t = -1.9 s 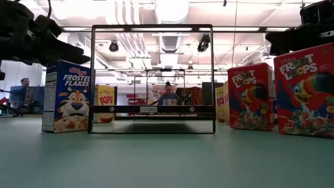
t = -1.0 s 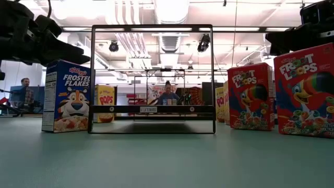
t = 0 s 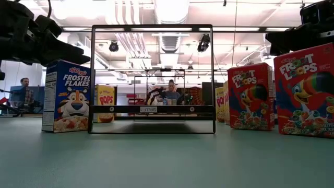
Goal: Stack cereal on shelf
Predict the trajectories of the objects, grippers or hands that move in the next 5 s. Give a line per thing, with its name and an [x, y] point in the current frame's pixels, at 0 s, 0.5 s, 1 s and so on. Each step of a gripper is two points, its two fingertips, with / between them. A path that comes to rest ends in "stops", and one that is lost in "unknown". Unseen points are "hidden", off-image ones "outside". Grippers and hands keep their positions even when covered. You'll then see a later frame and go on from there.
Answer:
robot's left gripper: [89, 60]/[83, 54] [89, 60]/[84, 54] [88, 27]/[82, 16] [88, 27]/[82, 16] [87, 28]/[85, 18] [93, 14]/[92, 6] [96, 28]/[98, 24] [95, 24]/[97, 20] stops
robot's right gripper: [265, 47]/[265, 47] [265, 47]/[265, 47] [265, 46]/[265, 46] [265, 42]/[265, 42] [265, 23]/[265, 23] [252, 23]/[252, 23] [223, 31]/[223, 31] [230, 38]/[230, 38] [242, 32]/[242, 32] [231, 54]/[231, 54] [244, 53]/[244, 53]

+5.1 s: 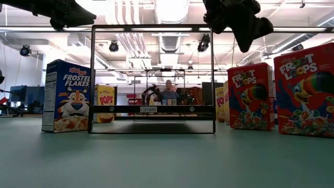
red Froot Loops cereal box: [251, 97] [251, 97] [251, 97] [251, 97] [250, 96] [249, 94] [240, 79] [210, 50] [177, 48] [157, 69] [152, 79]
robot's right gripper: [245, 52]/[245, 52] [245, 49]/[253, 57] [247, 54]/[254, 60] [246, 67]/[253, 72] [246, 76]/[253, 79] [246, 76]/[252, 78] [237, 57]/[245, 61] [205, 29]/[215, 35] [173, 31]/[182, 38] [153, 53]/[161, 58] [152, 73]/[160, 76]

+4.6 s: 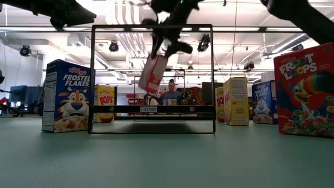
red Froot Loops cereal box: [153, 74] [152, 81] [151, 87] [150, 88] [150, 89] [150, 89] [150, 89] [150, 89] [148, 89] [139, 89] [119, 104]
robot's right gripper: [153, 61]/[161, 65] [152, 73]/[160, 76] [151, 72]/[159, 76] [149, 72]/[160, 76] [150, 64]/[162, 70] [168, 64]/[173, 67] [156, 76]/[156, 76] [148, 77]/[148, 77] [146, 75]/[146, 75] [144, 74]/[144, 74] [124, 62]/[124, 62]

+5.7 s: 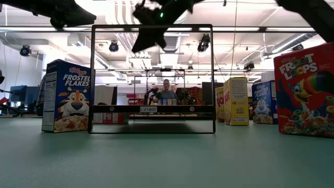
robot's left gripper: [95, 23]/[97, 20] [98, 27]/[100, 23] [105, 51]/[107, 49] [96, 65]/[97, 65] [93, 76]/[91, 82] [104, 95]/[98, 98] [105, 100]/[100, 103] [103, 103]/[97, 106] [103, 109]/[97, 111] stops
robot's right gripper: [133, 51]/[133, 51] [155, 38]/[155, 38] [192, 26]/[192, 26] [209, 21]/[209, 21] [211, 24]/[211, 24] [211, 24]/[211, 24] [212, 26]/[212, 26] [212, 27]/[212, 27] [213, 29]/[213, 29] stops

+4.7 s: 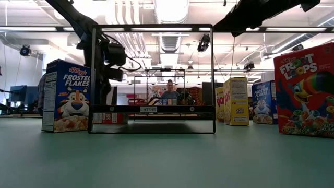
red Froot Loops cereal box: [108, 116] [107, 116] [107, 116] [107, 116] [107, 116] [107, 116] [110, 105] [117, 86] [123, 67] [133, 58] [134, 66]
robot's left gripper: [104, 110]/[99, 110] [103, 111]/[98, 110] [104, 104]/[100, 101] [101, 108]/[96, 108] [101, 114]/[95, 113] [100, 116]/[95, 116] [100, 111]/[96, 111] [108, 86]/[106, 85] [111, 67]/[116, 63] [121, 62]/[127, 55] [124, 68]/[128, 62]
robot's right gripper: [213, 29]/[213, 29] [213, 29]/[213, 29] [213, 29]/[213, 29] [213, 30]/[213, 30] [213, 30]/[213, 30] [213, 30]/[213, 30] [213, 30]/[213, 30] [214, 31]/[214, 31] [227, 27]/[227, 27] [233, 23]/[233, 23] [234, 25]/[234, 25]

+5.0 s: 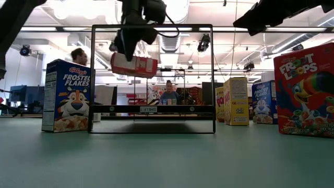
red Froot Loops cereal box: [134, 66] [135, 83] [140, 90] [144, 97] [146, 100] stops
robot's left gripper: [124, 68]/[128, 62] [125, 83]/[129, 79] [138, 87]/[141, 84] [147, 64]/[150, 61] [131, 47]/[134, 41] [111, 67]/[112, 66] [109, 85]/[109, 86] [118, 93]/[118, 93] [111, 88]/[111, 88] [111, 92]/[111, 92] [121, 102]/[121, 102]
robot's right gripper: [234, 25]/[234, 25] [235, 26]/[235, 26] [235, 26]/[235, 26] [234, 25]/[234, 25] [222, 16]/[222, 16] [198, 35]/[198, 35] [175, 66]/[175, 66] [171, 85]/[171, 85] [170, 90]/[170, 90] stops

